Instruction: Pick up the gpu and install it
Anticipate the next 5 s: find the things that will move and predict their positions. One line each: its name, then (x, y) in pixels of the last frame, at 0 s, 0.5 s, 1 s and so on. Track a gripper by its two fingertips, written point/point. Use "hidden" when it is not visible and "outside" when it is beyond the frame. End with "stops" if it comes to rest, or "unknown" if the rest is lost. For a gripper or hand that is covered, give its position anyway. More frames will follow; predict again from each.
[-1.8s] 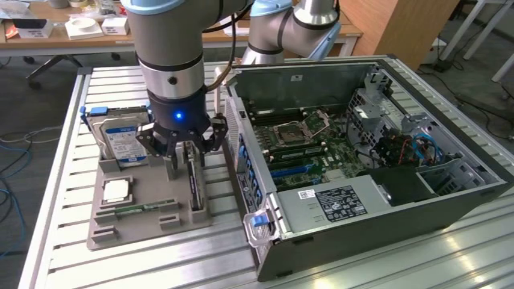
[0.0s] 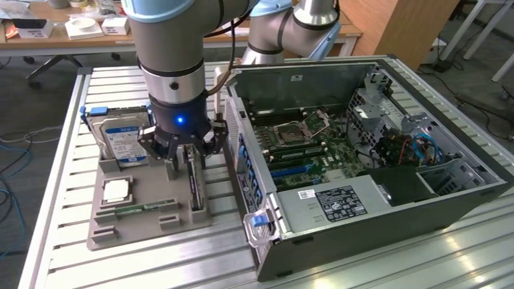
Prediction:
gripper: (203, 168)/(179, 170) (203, 169)/(179, 172) (203, 170)/(179, 173) (203, 170)/(180, 173) (203, 172)/(180, 175) (204, 175)/(181, 178) stops

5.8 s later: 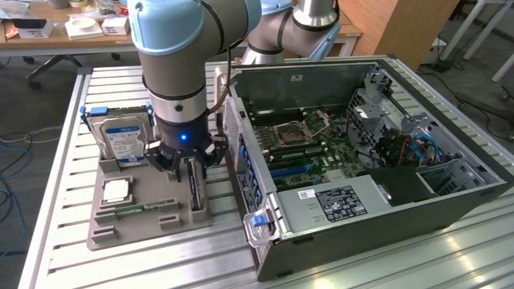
gripper: (204, 177)/(181, 180) (201, 178)/(185, 180) (199, 179)/(187, 180) (197, 179)/(189, 180) (197, 179)/(189, 180) (197, 179)/(189, 180) (197, 179)/(188, 180) (197, 178)/(189, 180) (197, 176)/(188, 178) (197, 174)/(188, 175) (196, 170)/(187, 172)

